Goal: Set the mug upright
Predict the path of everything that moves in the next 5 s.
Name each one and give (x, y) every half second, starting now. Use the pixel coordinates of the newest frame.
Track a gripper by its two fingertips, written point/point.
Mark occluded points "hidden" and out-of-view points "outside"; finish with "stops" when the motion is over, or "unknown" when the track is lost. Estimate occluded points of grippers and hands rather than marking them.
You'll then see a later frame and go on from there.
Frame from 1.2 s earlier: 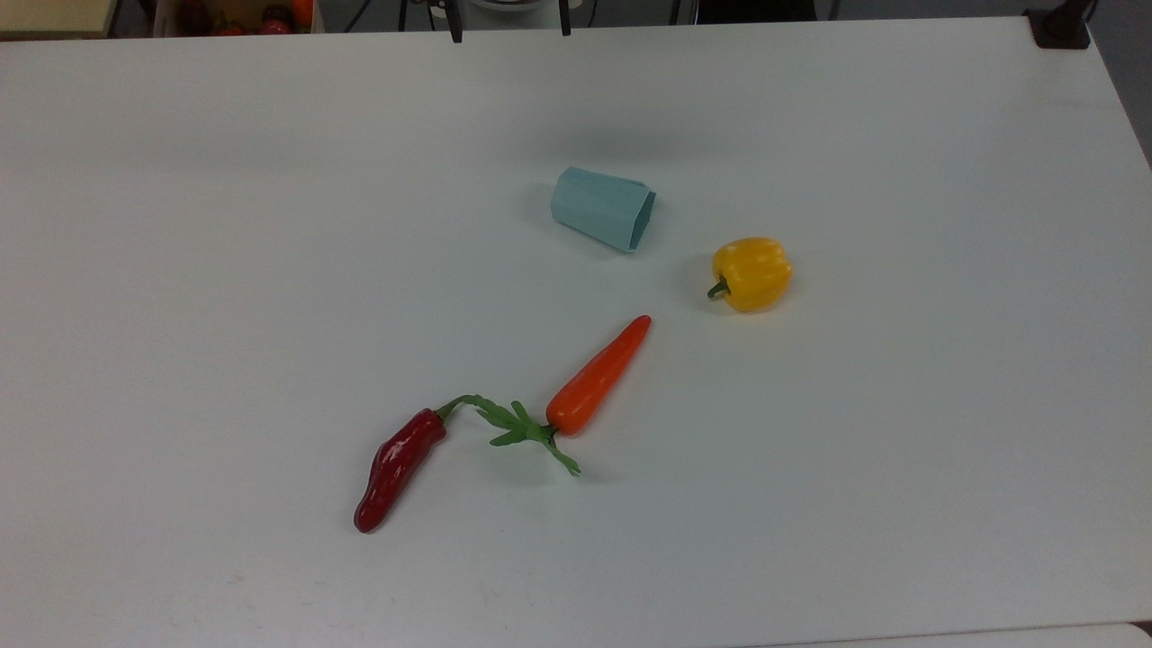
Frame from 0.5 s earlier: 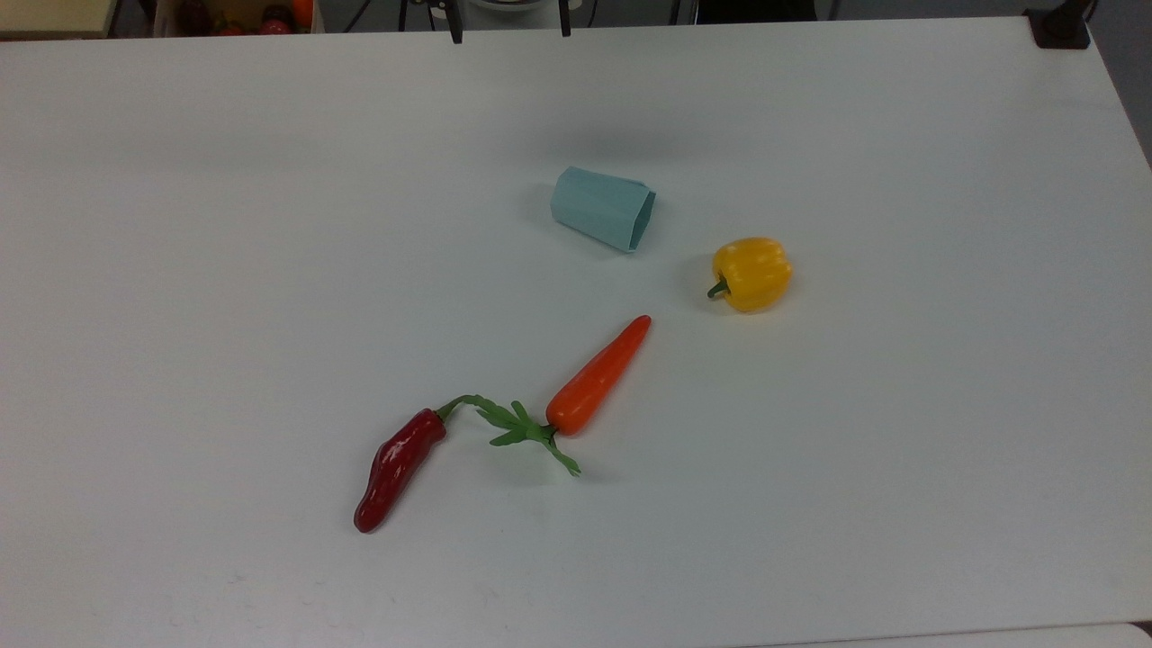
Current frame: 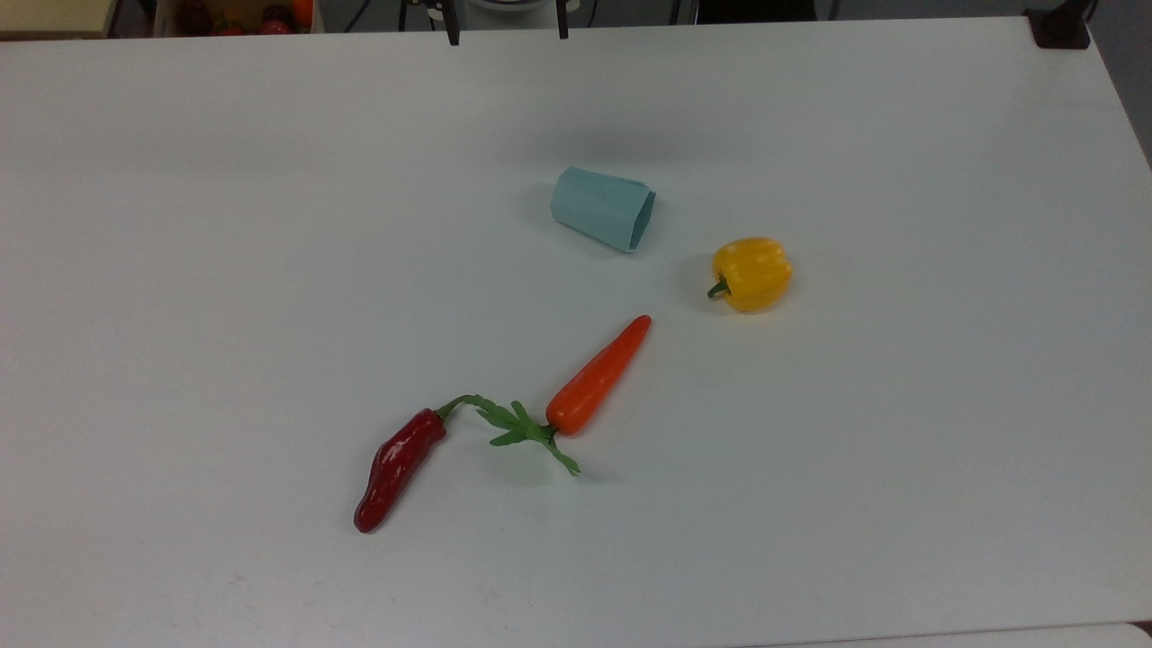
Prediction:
gripper: (458, 41)/(556, 36) (443, 37)/(542, 42) (491, 37)/(585, 58) (567, 94)/(648, 125) (612, 145)/(685, 179) (620, 176)/(689, 207) (619, 195)/(686, 224) (607, 205)/(669, 231) (586, 189)/(644, 218) (579, 189)/(609, 205) (573, 188)/(592, 198)

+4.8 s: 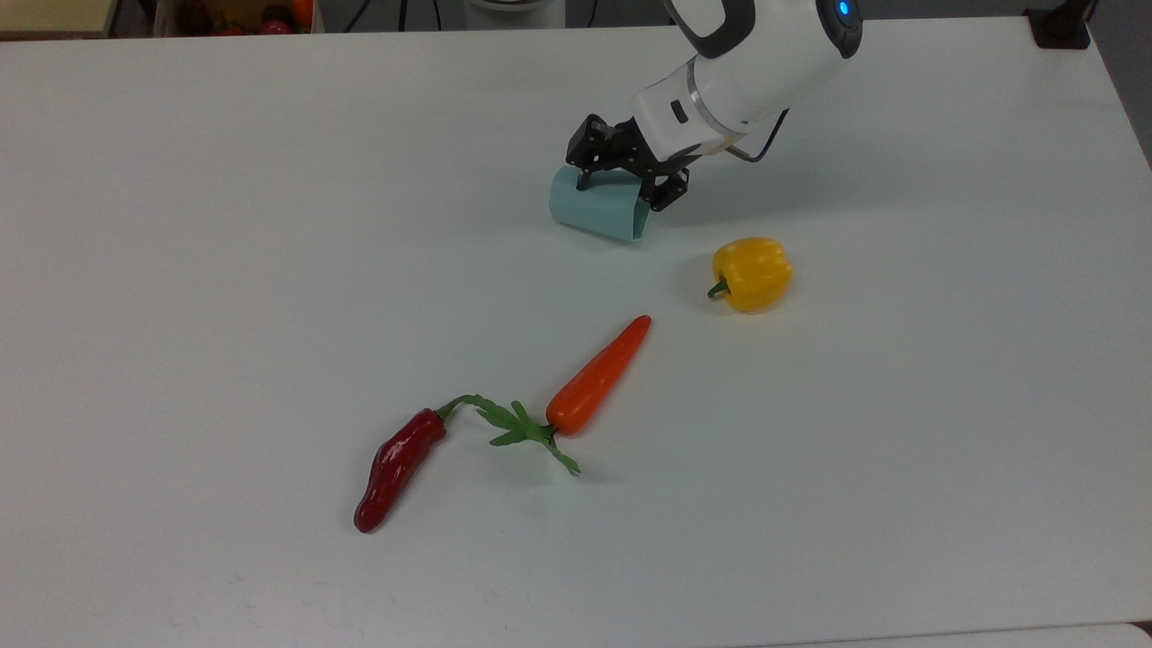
light blue hexagonal mug: (599, 202) (597, 197) (584, 177) (546, 171) (507, 159) (478, 154) (461, 178) (452, 192) stops
gripper: (578, 188)/(601, 201) (568, 191)/(573, 194) (549, 176)/(555, 178) (510, 174)/(517, 175) (473, 167)/(479, 167) (446, 176)/(452, 175) (428, 197)/(434, 195) (428, 217)/(434, 216) (396, 217)/(460, 199) (384, 140)/(468, 116) (390, 9)/outside

